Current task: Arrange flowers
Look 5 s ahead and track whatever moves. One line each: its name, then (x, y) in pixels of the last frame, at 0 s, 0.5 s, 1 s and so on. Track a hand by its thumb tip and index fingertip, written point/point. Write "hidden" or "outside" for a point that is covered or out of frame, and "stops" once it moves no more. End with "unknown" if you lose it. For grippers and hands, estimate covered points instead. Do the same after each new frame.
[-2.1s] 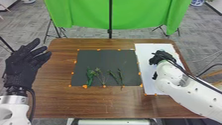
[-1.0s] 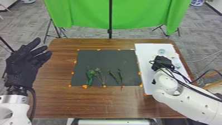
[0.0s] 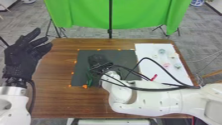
left robot hand: (36, 58)/(52, 44) (45, 51)/(60, 38) (51, 47)/(67, 35) (53, 47)/(69, 34) (56, 47)/(72, 34) (57, 47)/(73, 34) (57, 47)/(74, 35) (54, 48)/(70, 35) (49, 49)/(65, 36) (44, 50)/(60, 36) (42, 50)/(59, 37)
right robot hand: (94, 68)/(91, 66) (92, 70)/(89, 67) (90, 71)/(87, 68) (89, 71)/(86, 69) (87, 72)/(84, 70) (87, 72)/(83, 70) (88, 73)/(83, 69) (88, 77)/(80, 72) (85, 81)/(75, 77) (82, 85)/(70, 83) (83, 87)/(70, 87)

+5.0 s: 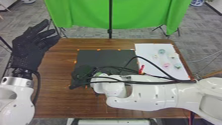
left robot hand: (42, 50)/(59, 37) (43, 50)/(59, 36) (44, 48)/(60, 35) (39, 53)/(55, 39) (29, 59)/(45, 46) (29, 63)/(44, 50) (32, 63)/(48, 51) (36, 63)/(51, 51) (36, 63)/(52, 51) stops
right robot hand: (83, 87)/(70, 87) (85, 87)/(73, 90) (87, 87)/(76, 89) (85, 83)/(71, 80) (104, 65)/(91, 55) (142, 66)/(135, 46) (157, 75)/(152, 58) (168, 82)/(164, 67) (165, 80)/(162, 66) (163, 77)/(162, 68) (151, 65)/(148, 62)

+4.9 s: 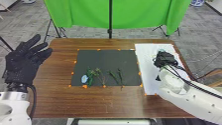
pink flower head: hidden hidden hidden hidden hidden hidden (87, 64) (85, 72) (85, 72) hidden (85, 72)
left robot hand: (36, 62)/(52, 50) (40, 58)/(56, 46) (39, 49)/(55, 35) (43, 41)/(61, 26) (47, 40)/(64, 25) (48, 39)/(65, 24) (47, 40)/(65, 25) (47, 41)/(65, 26) (43, 44)/(60, 30) (43, 48)/(60, 34) (24, 61)/(39, 46)
right robot hand: (159, 69)/(155, 65) (122, 50)/(119, 48) (95, 51)/(91, 49) (91, 57)/(87, 53) (89, 61)/(86, 59) (88, 64)/(85, 61) (89, 66)/(82, 61) (90, 67)/(83, 61) (89, 70)/(78, 65) (90, 75)/(80, 74) (93, 73)/(82, 68)

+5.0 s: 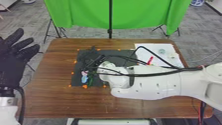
left robot hand: (24, 61)/(39, 46) (24, 76)/(39, 64) (26, 74)/(41, 62) (28, 73)/(43, 61) (30, 73)/(45, 60) (31, 72)/(46, 60) (27, 74)/(42, 62) (23, 77)/(37, 65) (22, 75)/(36, 62) (25, 70)/(40, 57) (27, 68)/(42, 55)
right robot hand: (93, 73)/(82, 68) (126, 64)/(116, 46) (153, 71)/(148, 55) (173, 79)/(172, 63) (176, 81)/(175, 67) (175, 77)/(174, 69) (158, 69)/(155, 64) (137, 62)/(133, 58) (109, 60)/(105, 57) (95, 65)/(91, 62) (95, 69)/(91, 67)

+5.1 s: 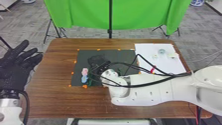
left robot hand: (27, 68)/(43, 55) (28, 67)/(43, 55) (28, 67)/(44, 55) (28, 69)/(43, 56) (27, 72)/(42, 59) (28, 73)/(43, 60) (30, 71)/(46, 59) stops
right robot hand: (95, 70)/(91, 68) (95, 70)/(92, 68) (96, 71)/(92, 68) (99, 70)/(92, 64) (105, 68)/(96, 59) (140, 60)/(130, 45) (160, 69)/(154, 55) (158, 71)/(153, 60) (157, 67)/(153, 61) (143, 63)/(140, 60) (121, 61)/(117, 58)

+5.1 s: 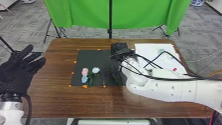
right robot hand: (116, 61)/(112, 58) (108, 68)/(104, 66) (104, 69)/(100, 66) (105, 70)/(101, 67) (106, 71)/(102, 68) (107, 71)/(103, 68) (107, 71)/(103, 68) (108, 71)/(102, 67) (110, 74)/(99, 66) (123, 65)/(112, 48) (153, 64)/(147, 46)

